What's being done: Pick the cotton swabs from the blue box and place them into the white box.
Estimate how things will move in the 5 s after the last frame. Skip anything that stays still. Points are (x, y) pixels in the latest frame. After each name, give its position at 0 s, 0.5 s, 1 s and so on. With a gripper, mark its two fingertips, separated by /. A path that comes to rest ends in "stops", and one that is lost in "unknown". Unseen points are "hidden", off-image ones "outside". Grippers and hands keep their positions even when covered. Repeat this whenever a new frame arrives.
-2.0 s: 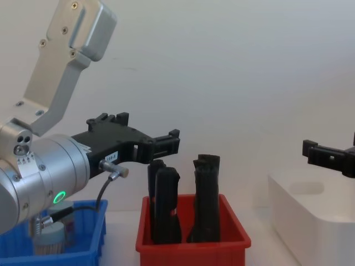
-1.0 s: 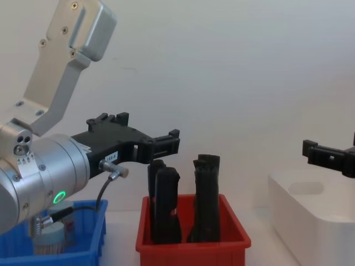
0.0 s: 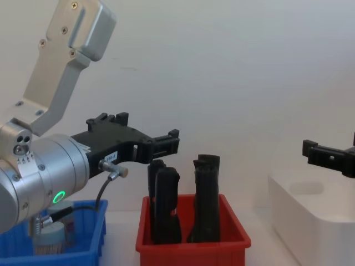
clear cotton swab jar with light blue lid: (49, 243) (49, 243) (49, 243) (49, 243) (49, 243) (49, 243) (49, 243) (49, 243) (49, 243) (49, 243) (57, 229)
left gripper: (175, 141)/(124, 121) (154, 155)/(104, 139) (133, 169)/(84, 156) (106, 183)/(58, 174) (88, 195)/(40, 191) (82, 206)/(36, 203) (75, 215)/(31, 213) (68, 223)/(27, 221) (64, 228)/(31, 226) (63, 228)/(37, 227) (71, 210)/(46, 209)

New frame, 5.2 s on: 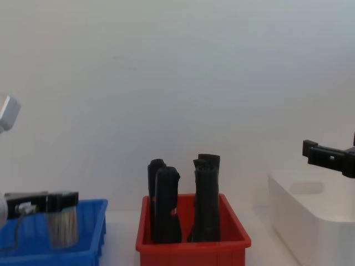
clear cotton swab jar with light blue lid: (62, 220) (89, 180) (112, 167) (135, 155) (158, 142) (160, 141) stops
left gripper: (75, 199)/(50, 198) (104, 158)/(78, 155) (128, 143)/(103, 140) (151, 127)/(128, 124) (175, 112)/(153, 109) (179, 110)/(156, 107) stops
right gripper: (307, 149)/(354, 140) (307, 149)/(354, 140) (307, 149)/(354, 140) (307, 149)/(354, 140) (307, 149)/(354, 140) (307, 149)/(354, 140) (274, 150)/(321, 139) (233, 150)/(280, 138) (191, 151)/(238, 137) (158, 154)/(205, 140) (144, 155)/(190, 143)

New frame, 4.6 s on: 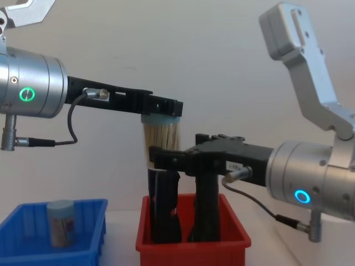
clear cotton swab jar with light blue lid: (161, 140) (161, 140) (160, 141) (157, 141) (165, 139) (218, 129) (271, 120) (327, 128) (353, 152) (349, 197) hidden
left gripper: (180, 109)/(157, 106) (180, 109)/(157, 106) (180, 109)/(157, 106) (185, 110)/(148, 104) stops
right gripper: (153, 155)/(200, 141) (142, 155)/(188, 143) (143, 154)/(175, 145) (139, 152)/(172, 145) (148, 150)/(181, 143) (199, 144)/(233, 139) (251, 138)/(285, 134) (308, 145)/(338, 142) (337, 166)/(354, 163) (334, 191)/(354, 188) (328, 199)/(354, 196)

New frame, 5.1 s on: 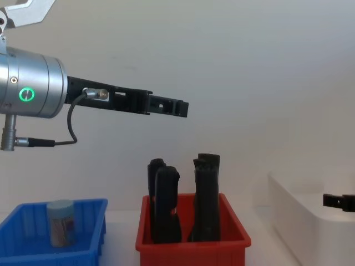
left gripper: (185, 110)/(148, 104) (185, 110)/(148, 104) (185, 110)/(148, 104) (184, 111)/(146, 105) (180, 122)/(136, 112) (176, 134)/(129, 118) (175, 140)/(125, 121) stops
right gripper: (327, 200)/(354, 197) (327, 190)/(354, 186) (331, 168)/(354, 163) (333, 160)/(354, 155) (328, 157)/(354, 150) (317, 153)/(354, 145) (308, 150)/(354, 141) (307, 149)/(354, 140) (306, 151)/(354, 142) (292, 158)/(339, 148) (271, 167)/(315, 156)

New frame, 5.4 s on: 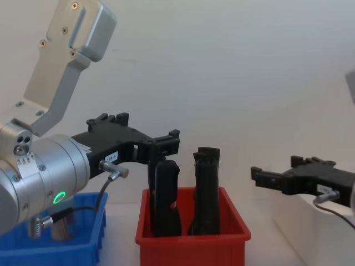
black roll of garbage bags: (206, 198) (206, 198) (206, 198) (206, 198) (206, 198) (206, 198) (206, 196) (209, 185) (218, 158) (228, 132) (280, 114)
right gripper: (255, 174)/(295, 162) (235, 183)/(271, 170) (219, 186)/(254, 174) (206, 186)/(240, 174) (198, 185)/(230, 173) (196, 179)/(219, 172) (199, 175)/(218, 168) (206, 162)/(223, 155) (219, 137)/(234, 129) (232, 112)/(245, 104) (286, 92)/(302, 84)

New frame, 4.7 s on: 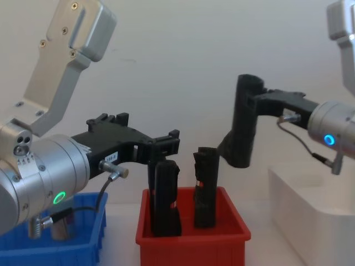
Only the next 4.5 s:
black roll of garbage bags: (244, 122) (305, 109) (349, 125) (354, 158) (348, 190) (338, 209) (339, 215) stops
right gripper: (250, 102)/(264, 94) (310, 85)/(327, 78) (353, 98)/(354, 92) outside outside outside (354, 116)/(354, 111) stops

